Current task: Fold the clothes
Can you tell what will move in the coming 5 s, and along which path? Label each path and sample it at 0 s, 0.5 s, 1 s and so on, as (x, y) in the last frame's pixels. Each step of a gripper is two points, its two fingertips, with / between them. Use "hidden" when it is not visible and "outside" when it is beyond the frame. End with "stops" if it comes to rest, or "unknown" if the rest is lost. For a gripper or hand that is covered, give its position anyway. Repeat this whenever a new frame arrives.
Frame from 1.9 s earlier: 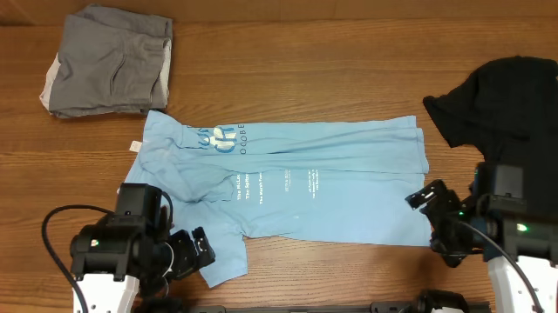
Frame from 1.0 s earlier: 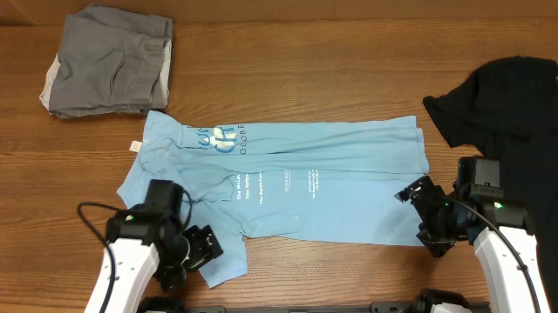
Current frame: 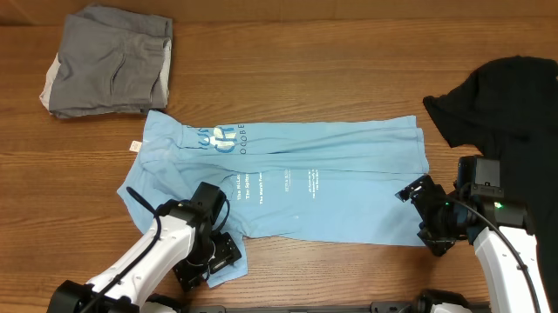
light blue t-shirt: (270, 184) (270, 184) (270, 184) (270, 184) (270, 184) (270, 184) (270, 179) (271, 172) (272, 164) (274, 156) (274, 155)
robot's left gripper: (198, 284)/(230, 263) (206, 281)/(231, 264) (206, 280)/(230, 264) (206, 280)/(231, 264) (214, 276)/(224, 268) (216, 278)/(217, 278) (216, 244)/(216, 244) (207, 208)/(207, 208) (201, 177)/(202, 177) (186, 161)/(187, 160) (187, 162)/(192, 160)
robot's right gripper: (396, 196)/(419, 233) (400, 191)/(421, 226) (405, 203)/(422, 237) (413, 221)/(426, 256) (417, 233)/(423, 252) (417, 233)/(417, 234) (425, 214)/(425, 214) (430, 194)/(430, 194) (424, 173)/(424, 173) (418, 157)/(418, 157) (421, 149)/(421, 152)

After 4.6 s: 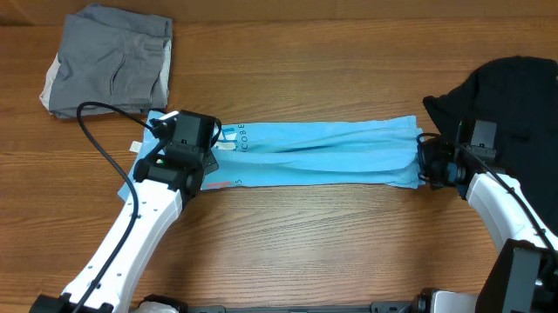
robot's left gripper: (185, 160)/(187, 159) (185, 161)/(190, 159) (162, 161)/(200, 143) (171, 162)/(211, 148) (181, 173)/(222, 160) (181, 176)/(222, 164) stops
robot's right gripper: (419, 154)/(419, 155) (421, 149)/(422, 152) (405, 123)/(416, 159) (392, 129)/(404, 165) (405, 141)/(429, 172) (441, 137)/(469, 160) (426, 138)/(450, 155) (419, 138)/(448, 152) (410, 147)/(437, 161) (397, 153)/(417, 164) (398, 157)/(402, 158)

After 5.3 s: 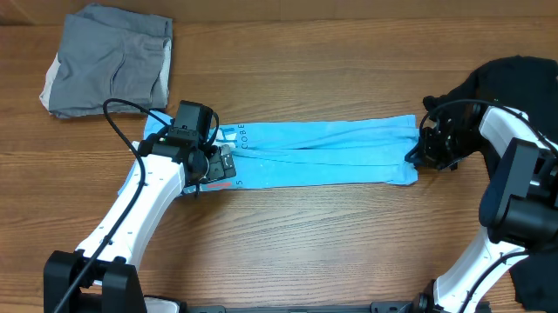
light blue t-shirt: (271, 155) (296, 158) (306, 159) (289, 159) stops
robot's right gripper: (408, 160)/(408, 161) (447, 162)/(448, 162) (433, 145)/(433, 145) (387, 144)/(388, 144) (364, 155)/(365, 155) (338, 159)/(373, 160) (359, 143)/(380, 146) (346, 156)/(360, 158) (334, 151)/(342, 152) (335, 137)/(356, 141) (349, 144)/(366, 148)

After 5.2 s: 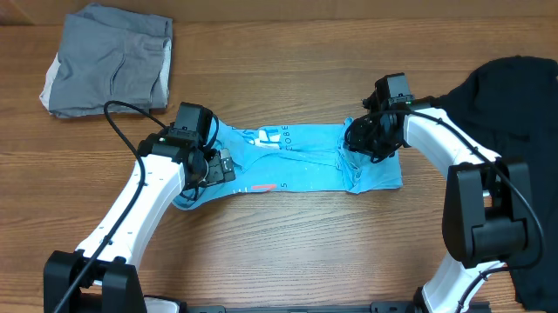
light blue t-shirt: (288, 159) (288, 159) (288, 159) (288, 159) (288, 159) (288, 159) (288, 159) (286, 159) (289, 159) (310, 158) (298, 158)
robot's right gripper: (345, 146)/(360, 150) (343, 141)/(345, 141) (319, 143)/(344, 151) (391, 127)/(429, 141) (380, 143)/(412, 149) (387, 149)/(413, 159) (381, 150)/(403, 161) (367, 158)/(378, 162) (379, 164)/(379, 164) (410, 161)/(412, 162) (381, 154)/(383, 155)

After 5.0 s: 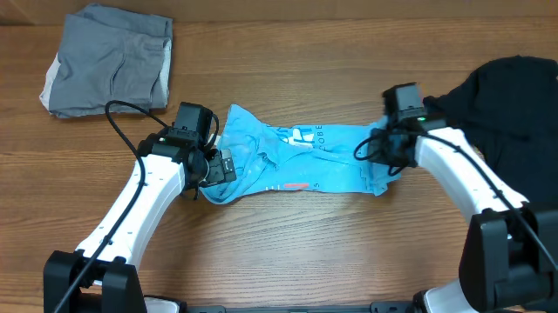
light blue t-shirt: (297, 158) (286, 159) stops
robot's left gripper: (185, 184)/(226, 172) (185, 184)/(226, 173) (185, 184)/(226, 173) (185, 187)/(226, 175) (189, 195)/(229, 183) (190, 195)/(229, 183) (191, 196)/(231, 184) (193, 197)/(233, 186) (193, 197)/(233, 186) (183, 185)/(221, 172) (174, 176)/(207, 161)
robot's right gripper: (378, 154)/(380, 155) (338, 162)/(350, 163) (318, 157)/(349, 161) (331, 147)/(332, 148) (315, 144)/(315, 144) (314, 146)/(314, 146) (328, 127)/(337, 128) (326, 176)/(332, 177) (319, 178)/(336, 182) (323, 144)/(364, 152) (376, 155)/(423, 168)

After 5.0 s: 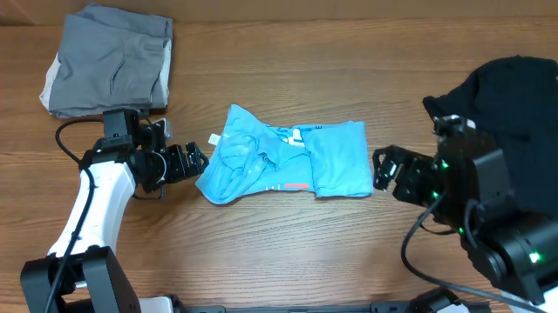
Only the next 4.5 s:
robot's left gripper: (174, 176)/(207, 161) (191, 168)/(221, 159) (188, 140)/(220, 134) (195, 139)/(225, 137) (205, 137)/(233, 137) (226, 147)/(253, 149) (232, 155)/(259, 156) (242, 157)/(266, 156) (250, 152)/(273, 149) (259, 158)/(260, 157)
robot's right gripper: (376, 155)/(423, 168) (373, 159)/(420, 172) (365, 158)/(412, 171) stops

